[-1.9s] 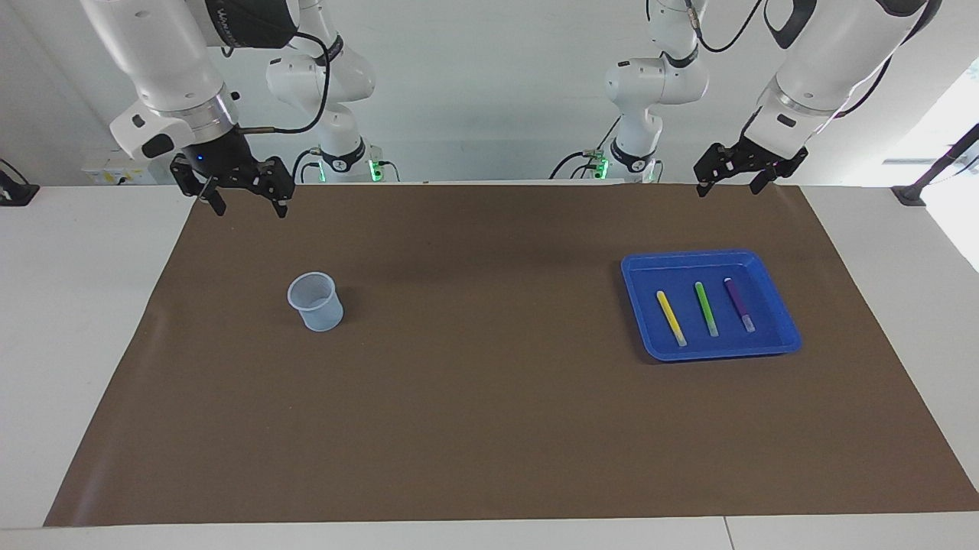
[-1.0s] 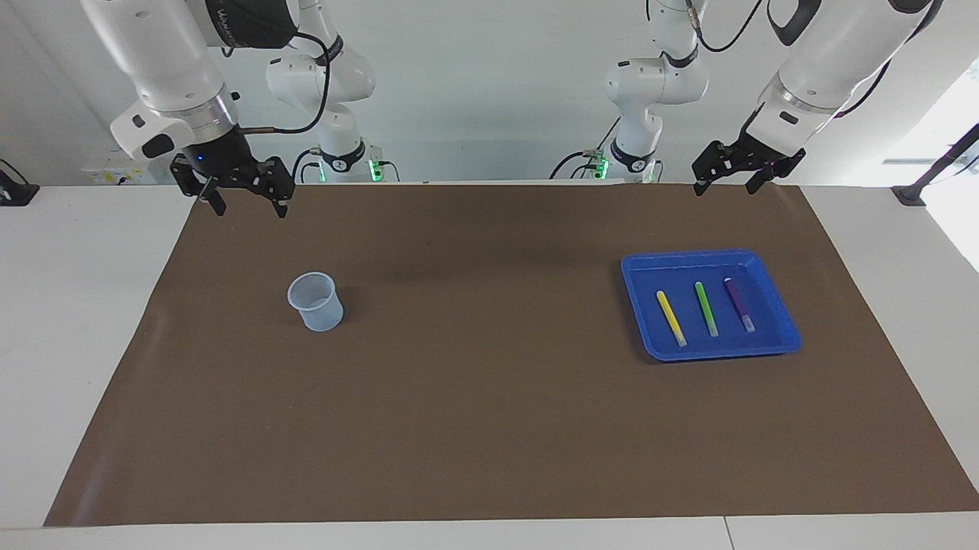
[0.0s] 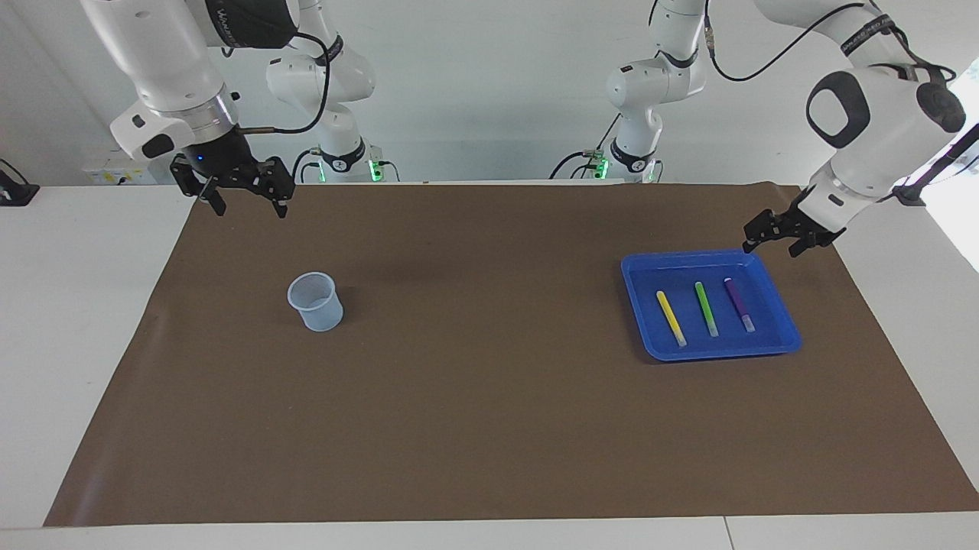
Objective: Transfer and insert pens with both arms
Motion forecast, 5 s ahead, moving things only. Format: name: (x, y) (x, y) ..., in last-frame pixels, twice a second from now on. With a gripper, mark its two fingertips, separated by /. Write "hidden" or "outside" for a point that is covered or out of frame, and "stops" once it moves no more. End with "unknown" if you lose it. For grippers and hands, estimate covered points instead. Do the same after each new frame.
purple pen: (739, 304) (739, 304) (739, 304) (739, 304) (739, 304) (744, 304) (746, 303) (740, 284) (694, 248) (634, 225) (563, 220)
robot's left gripper: (749, 252)/(792, 255) (734, 303)/(772, 308) (736, 313)/(771, 317) (735, 317)/(766, 321) (742, 320)/(765, 323) (747, 321)/(754, 322) (747, 321)/(754, 322) (752, 295)/(759, 295) (700, 265)/(705, 262) (632, 241)/(633, 235) (570, 236)/(569, 229)
robot's right gripper: (223, 211)/(280, 213) (223, 211)/(280, 213) (223, 211)/(280, 213) (223, 211)/(280, 213) (225, 211)/(282, 212) (229, 210)/(286, 212) (233, 210)/(290, 211) (240, 209)/(297, 210) (293, 207)/(346, 197) (404, 196)/(452, 181) (472, 190)/(518, 175)

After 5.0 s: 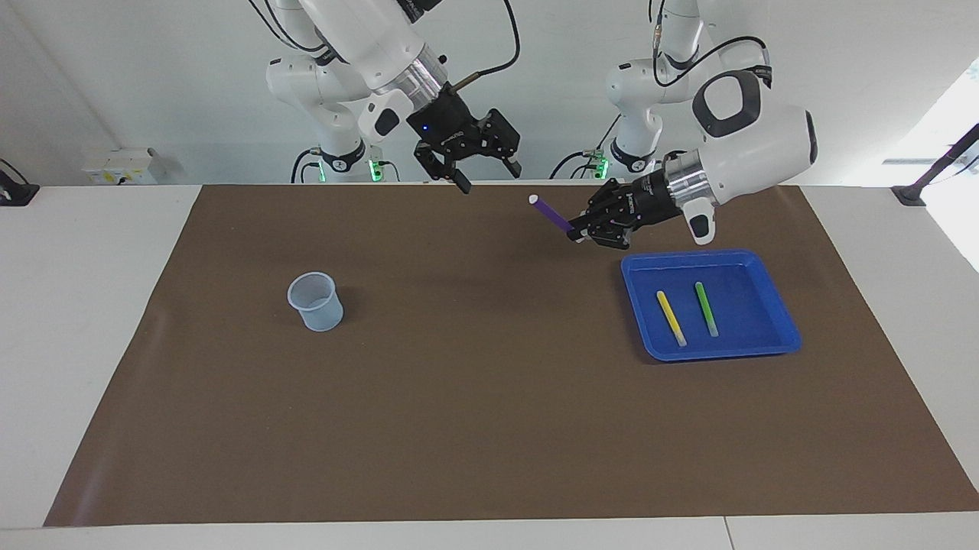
purple pen: (557, 220) (546, 219) (541, 218) (540, 218) (540, 218) (485, 230) (400, 250) (326, 263) (306, 286) (304, 297) (303, 299)
robot's left gripper: (567, 236)/(567, 229) (555, 235)/(554, 228) (551, 233)/(549, 226) (551, 233)/(549, 226) (550, 233)/(548, 226) (559, 245)/(550, 211) (565, 248)/(555, 209) (593, 257)/(594, 226) (663, 259)/(681, 242) (698, 273)/(735, 268) (694, 307)/(732, 308)
robot's right gripper: (475, 190)/(521, 175) (493, 199)/(538, 185) (499, 211)/(544, 194) (515, 211)/(533, 204) (518, 210)/(526, 207) (474, 222)/(483, 220) (365, 251)/(374, 249) (286, 267)/(295, 265) (287, 280)/(296, 278) (293, 289)/(301, 287) (289, 289)/(298, 287)

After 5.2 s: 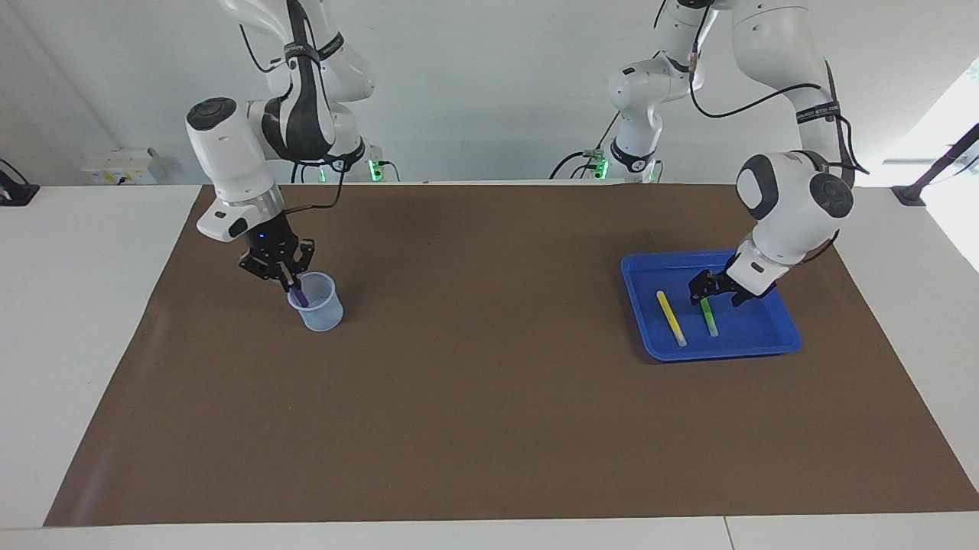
green pen: (707, 309) (707, 309) (709, 309) (714, 304) (719, 298) (714, 288) (655, 258) (602, 230) (544, 212) (515, 207) (511, 209)
robot's left gripper: (693, 311)/(731, 314) (698, 319)/(733, 323) (706, 322)/(723, 324) (712, 322)/(719, 323) (721, 312)/(728, 312) (716, 294)/(722, 293) (662, 270)/(666, 265) (610, 247)/(611, 240) (548, 229)/(547, 221) (523, 222)/(522, 214) (517, 223)/(516, 216)
robot's right gripper: (288, 290)/(299, 287) (264, 289)/(310, 280) (244, 271)/(295, 263) (201, 231)/(260, 228) (203, 214)/(261, 212) (208, 213)/(265, 211) (212, 213)/(269, 212) (228, 215)/(283, 215) (340, 214)/(389, 214) (419, 196)/(466, 194) (466, 198)/(513, 194)

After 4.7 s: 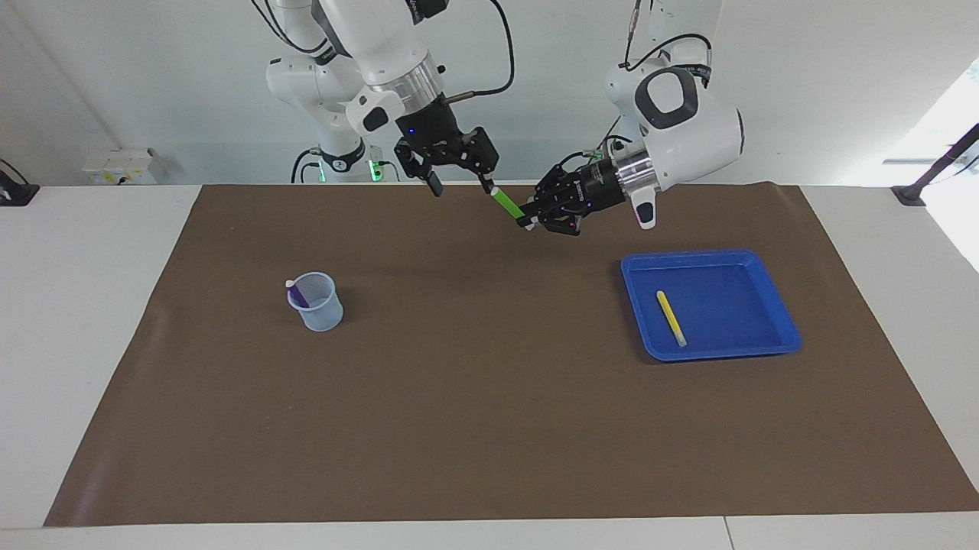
green pen: (512, 209) (510, 209) (511, 211) (511, 212) (506, 215) (468, 230) (364, 257) (318, 267) (313, 277) (314, 286) (318, 290)
robot's left gripper: (520, 224)/(519, 216) (517, 224)/(516, 216) (519, 226)/(517, 218) (519, 226)/(517, 219) (523, 234)/(518, 219) (542, 244)/(525, 202) (571, 259)/(554, 221) (601, 268)/(587, 232) (628, 274)/(625, 244) (664, 285)/(682, 264) (669, 298)/(706, 292)
robot's right gripper: (440, 193)/(486, 191) (471, 199)/(519, 194) (480, 203)/(516, 198) (498, 206)/(508, 204) (493, 209)/(503, 208) (432, 239)/(441, 238) (335, 257)/(345, 256) (297, 266)/(307, 266) (297, 271)/(306, 271) (303, 275)/(312, 274) (296, 275)/(319, 273)

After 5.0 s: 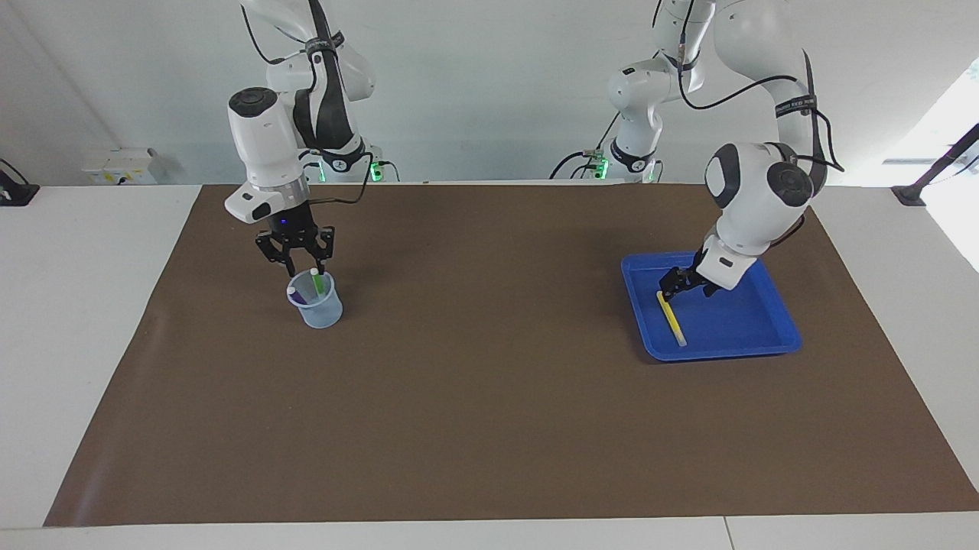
yellow pen: (671, 318) (671, 318) (671, 318) (673, 318) (676, 318) (689, 309) (677, 280) (631, 254) (578, 233) (540, 218) (540, 218)
robot's left gripper: (668, 299)/(706, 294) (659, 316)/(696, 314) (661, 318)/(689, 317) (664, 319)/(684, 318) (672, 319)/(679, 319) (685, 313)/(692, 313) (683, 282)/(689, 279) (630, 255)/(631, 249) (567, 240)/(567, 232) (539, 223)/(539, 216) (539, 224)/(538, 217)
robot's right gripper: (295, 274)/(320, 273) (279, 270)/(324, 267) (250, 237)/(303, 235) (224, 212)/(283, 210) (226, 208)/(284, 206) (230, 208)/(288, 206) (287, 212)/(340, 201) (402, 196)/(448, 184) (477, 191)/(521, 181) (495, 205)/(540, 197) (502, 207)/(547, 199)

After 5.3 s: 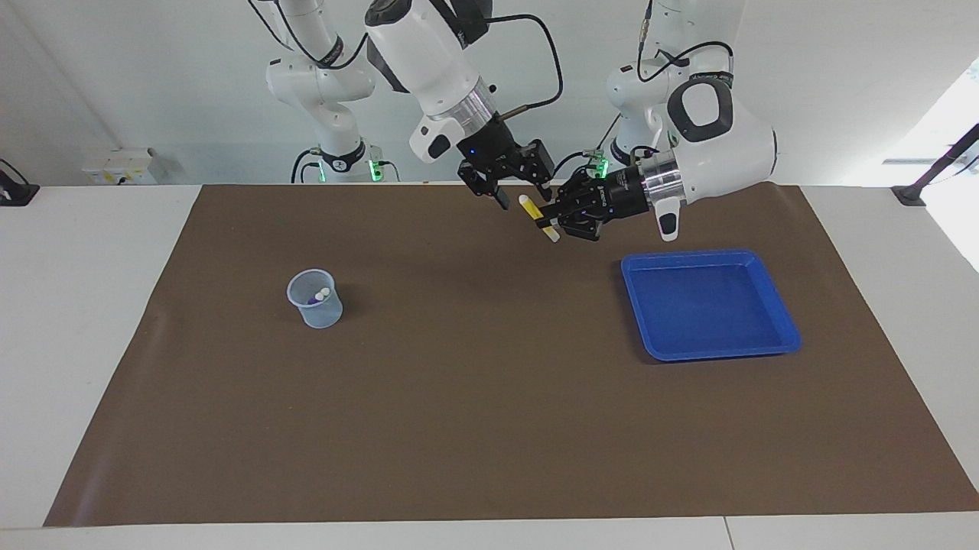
yellow pen: (540, 218) (540, 218) (528, 222) (430, 252) (325, 253) (309, 270) (310, 290) (315, 301) stops
robot's left gripper: (539, 225)/(538, 217) (540, 226)/(539, 218) (546, 236)/(541, 216) (563, 246)/(552, 204) (579, 251)/(572, 214) (603, 255)/(598, 222) (642, 257)/(654, 227) (710, 222)/(750, 205) (717, 178)/(769, 178) (712, 194)/(766, 196) (716, 203)/(769, 206)
robot's right gripper: (508, 206)/(548, 198) (524, 211)/(533, 209) (514, 218)/(523, 217) (421, 248)/(430, 246) (315, 251)/(325, 249) (291, 266)/(301, 264) (287, 273)/(311, 268) (266, 269)/(317, 259) (233, 231)/(291, 225) (225, 207)/(284, 203) (226, 206)/(285, 203)

